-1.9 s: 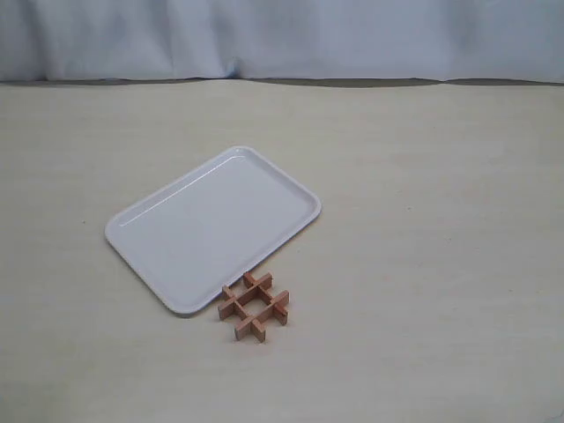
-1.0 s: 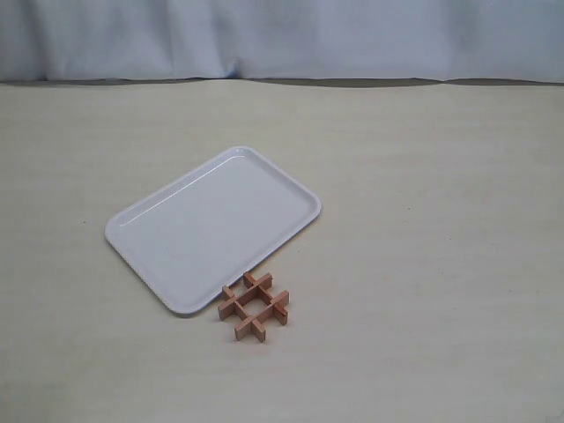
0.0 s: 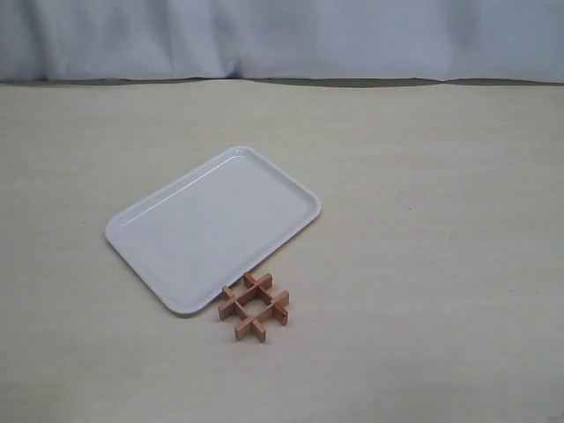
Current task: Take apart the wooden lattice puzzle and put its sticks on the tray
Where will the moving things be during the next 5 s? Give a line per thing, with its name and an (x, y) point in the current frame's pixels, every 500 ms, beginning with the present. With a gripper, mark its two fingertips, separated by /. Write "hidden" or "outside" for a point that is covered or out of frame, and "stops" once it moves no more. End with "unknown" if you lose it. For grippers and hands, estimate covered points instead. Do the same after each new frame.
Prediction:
white tray: (213, 229) (213, 229) (213, 229) (213, 229) (213, 229) (213, 229) (210, 224) (206, 216) stops
notched wooden stick: (262, 315) (262, 315) (262, 315) (262, 315) (262, 315) (258, 318) (238, 278) (212, 206) (216, 150) (235, 167) (253, 183)
notched wooden stick: (246, 296) (246, 296) (246, 296) (246, 296) (246, 296) (244, 297) (241, 293) (240, 286) stops
notched wooden stick: (243, 313) (243, 313) (243, 313) (243, 313) (243, 313) (240, 316) (236, 311) (233, 303) stops
robot's right gripper: outside (380, 119)/(383, 116) (312, 243)/(312, 239) (313, 281)/(306, 258) (308, 303)/(299, 281) (289, 313)/(279, 291) (277, 298)/(274, 293) (229, 194)/(229, 188) (253, 173)/(257, 169) (254, 184)/(269, 171) (237, 204)/(252, 176)

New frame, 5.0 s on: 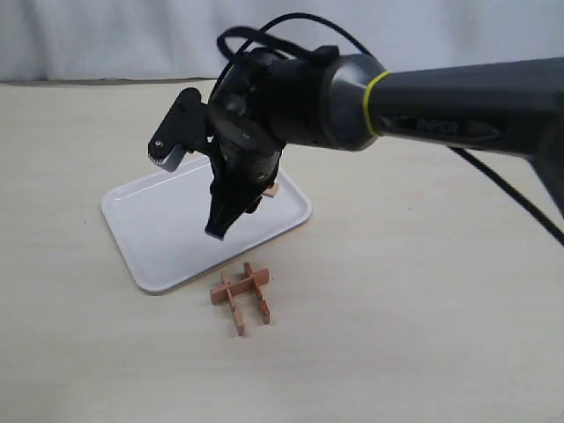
notched wooden stick: (240, 286) (240, 286) (240, 286) (240, 286) (240, 287) (240, 287) (240, 287) (234, 266) (198, 202) (185, 186) (188, 191)
notched wooden stick: (233, 303) (233, 303) (233, 303) (233, 303) (233, 303) (233, 303) (233, 303) (222, 300) (216, 305) stops
robot's right gripper: (237, 204)/(252, 176) (269, 264)/(274, 234) (285, 284)/(282, 253) (276, 279)/(270, 248) (270, 284)/(263, 254) (268, 274)/(265, 264) (268, 284)/(260, 260) (263, 274)/(261, 269) (212, 201)/(214, 196) (200, 213)/(204, 210) (211, 215)/(238, 195)

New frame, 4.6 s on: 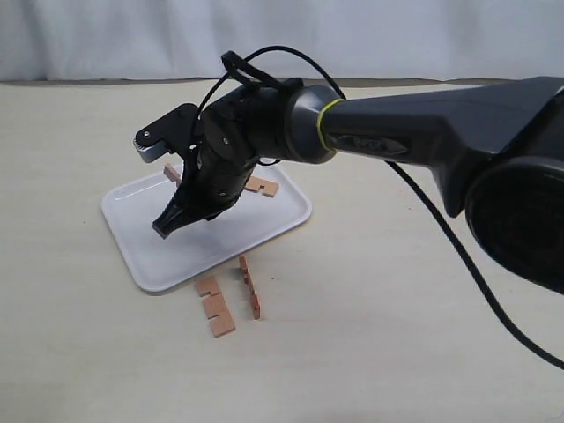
notched wooden stick: (184, 185) (189, 192) (193, 199) (196, 204) (196, 204) hidden (196, 204) hidden (196, 204) stops
notched wooden stick: (249, 287) (249, 287) (249, 287) (249, 287) (235, 257) (226, 209) (251, 204) (251, 204) hidden hidden hidden
robot's right gripper: (201, 213)/(206, 209) (217, 211)/(244, 190) (250, 261)/(271, 244) (235, 274)/(257, 257) (243, 289)/(263, 274) (235, 189)/(239, 186) (206, 191)/(242, 167) (197, 316)/(236, 277) (204, 345)/(246, 314) (198, 338)/(242, 311) (209, 337)/(239, 319)

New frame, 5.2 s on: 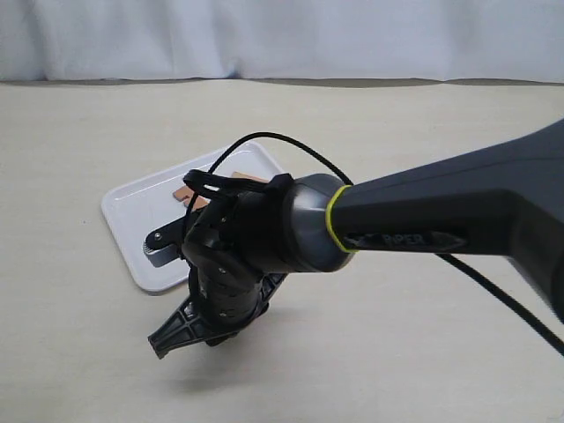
notched wooden stick: hidden hidden (158, 209) (161, 229) stops
robot's right gripper: (215, 332)/(238, 318) (176, 255)/(202, 241) (160, 237)/(182, 226) (145, 215)/(191, 191) (241, 342)/(244, 339) (416, 254)/(420, 253) outside outside outside outside outside

